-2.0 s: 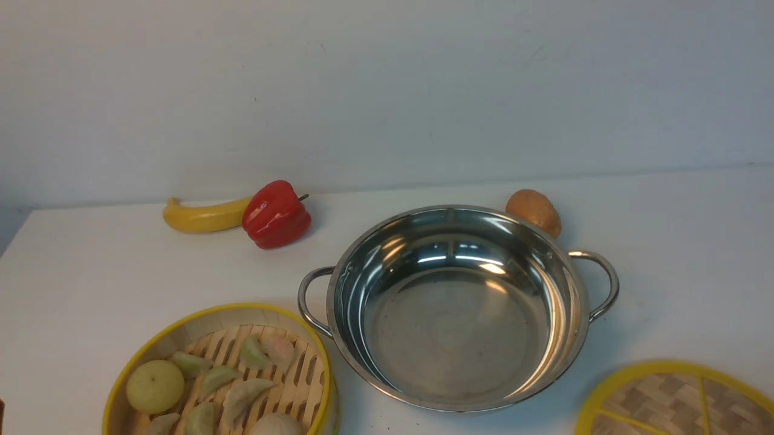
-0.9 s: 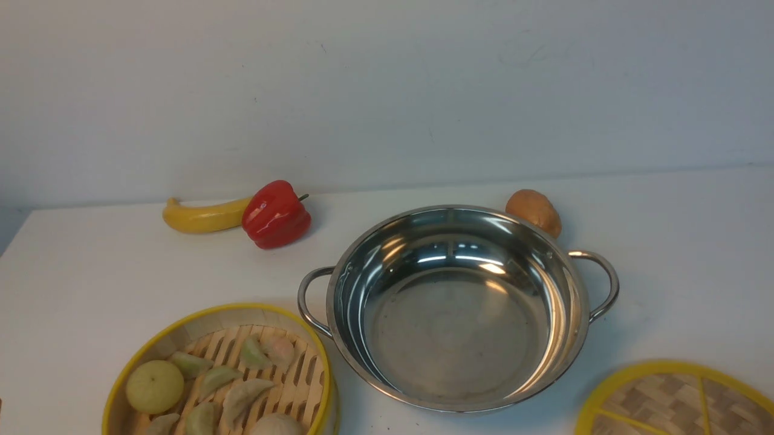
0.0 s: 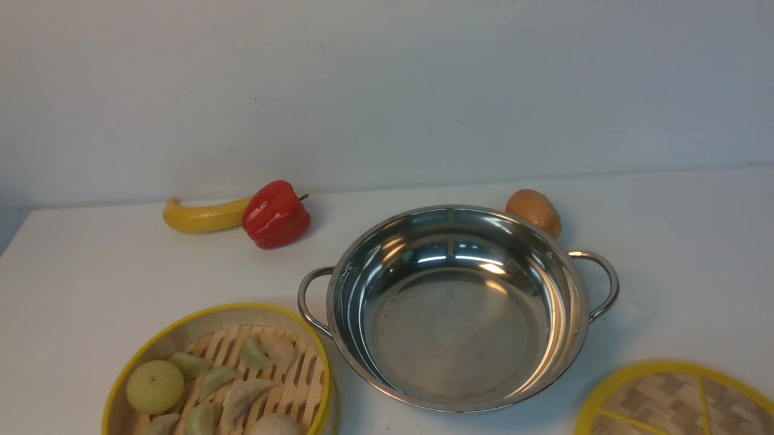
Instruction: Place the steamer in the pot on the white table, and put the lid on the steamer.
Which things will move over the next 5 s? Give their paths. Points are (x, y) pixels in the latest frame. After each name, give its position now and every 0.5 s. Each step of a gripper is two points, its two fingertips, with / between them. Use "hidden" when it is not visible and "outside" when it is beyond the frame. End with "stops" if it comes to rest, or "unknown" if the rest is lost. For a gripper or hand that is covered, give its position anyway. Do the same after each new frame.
bamboo steamer with dumplings: (221, 405) (221, 405) (221, 405) (221, 405) (221, 406) (219, 410) (217, 414) (176, 419) (140, 388) (146, 320) (288, 283)
robot's left gripper: outside outside outside/(37, 401) (56, 395)/(89, 388) (93, 411)/(123, 406) (114, 418)/(142, 414) (123, 418)/(130, 416) outside (33, 426)/(41, 423) outside/(4, 300) (194, 199)/(201, 198)

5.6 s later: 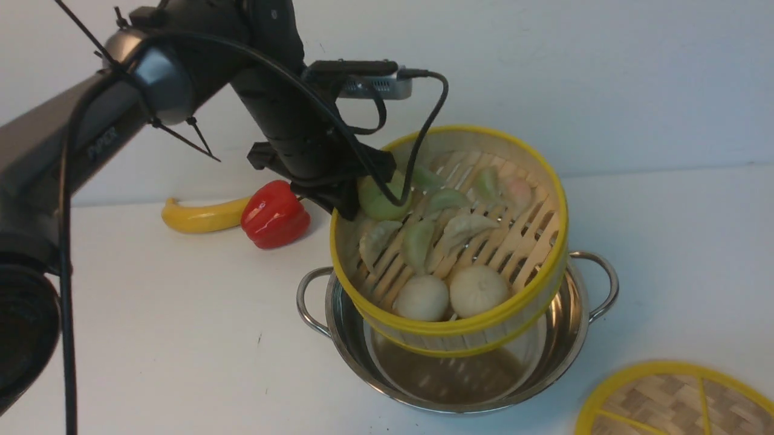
bamboo steamer with dumplings: (450, 240) (450, 274) (460, 296) (460, 302) (458, 303) stops
robot's left gripper: (355, 208)/(361, 208) (358, 239)/(363, 239) (375, 260)/(381, 261) (378, 267)/(383, 268) (377, 268)/(383, 268) (375, 272)/(380, 273) (373, 269)/(387, 271) (373, 247)/(400, 250) (345, 111)/(367, 114) outside outside

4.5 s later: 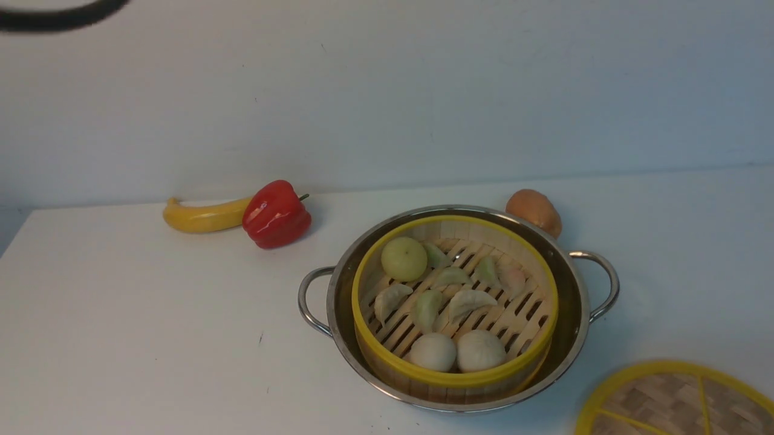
robot's right gripper: outside outside outside (635, 256)/(664, 244) (720, 409)/(748, 391) outside outside outside outside stops

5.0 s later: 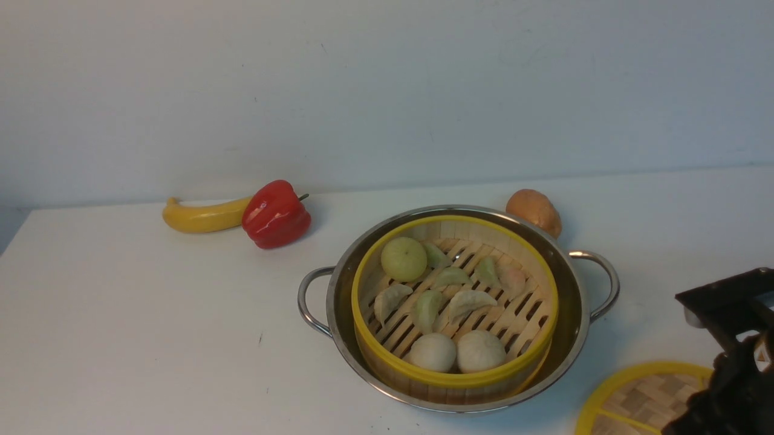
yellow-rimmed woven lid: (693, 434) (693, 434) (696, 434) (716, 429) (709, 375) (633, 278) (477, 257) (470, 276) (459, 269) (453, 275) (452, 275)
robot's right gripper: outside outside outside outside (746, 381)/(761, 374) (660, 259)/(674, 254) (483, 219)/(494, 214) (473, 247)/(484, 241) (462, 243)/(472, 238) (453, 248)/(464, 243) (450, 250)/(461, 245)

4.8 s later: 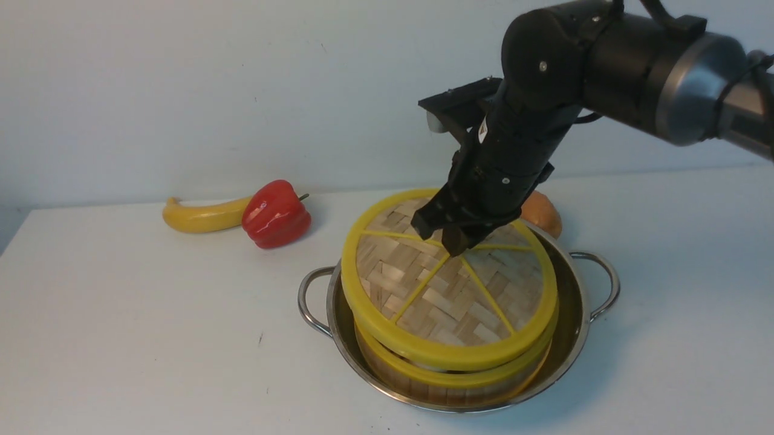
yellow-rimmed woven lid: (450, 279) (457, 267) (483, 290) (475, 283) (467, 277) (466, 285) (464, 296) (451, 282) (448, 279) (453, 283) (462, 292)
robot's right gripper: (450, 250)/(461, 245) (458, 239)/(469, 234) (481, 261)/(492, 256) (481, 261)/(491, 255) (469, 257)/(479, 251) (452, 272)/(461, 266) (461, 269)/(471, 262) (455, 265)/(464, 258) (443, 257)/(452, 251) (455, 265)/(465, 258) (458, 264)/(468, 257)

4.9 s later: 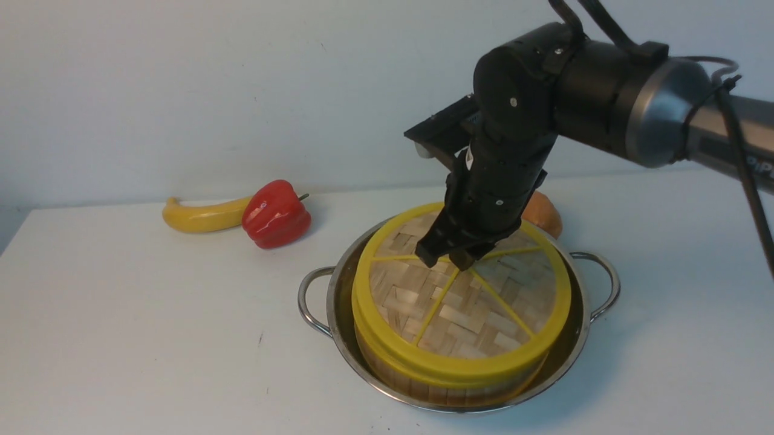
robot's right gripper: (458, 264)/(468, 257) (451, 270)/(460, 263) (458, 268)/(467, 261) (456, 269)/(465, 261) (455, 269)/(464, 262) (451, 269)/(460, 261) (449, 266)/(457, 258) (447, 268)/(455, 260) (447, 268)/(456, 260) (430, 275)/(466, 244) (429, 69)/(477, 40)

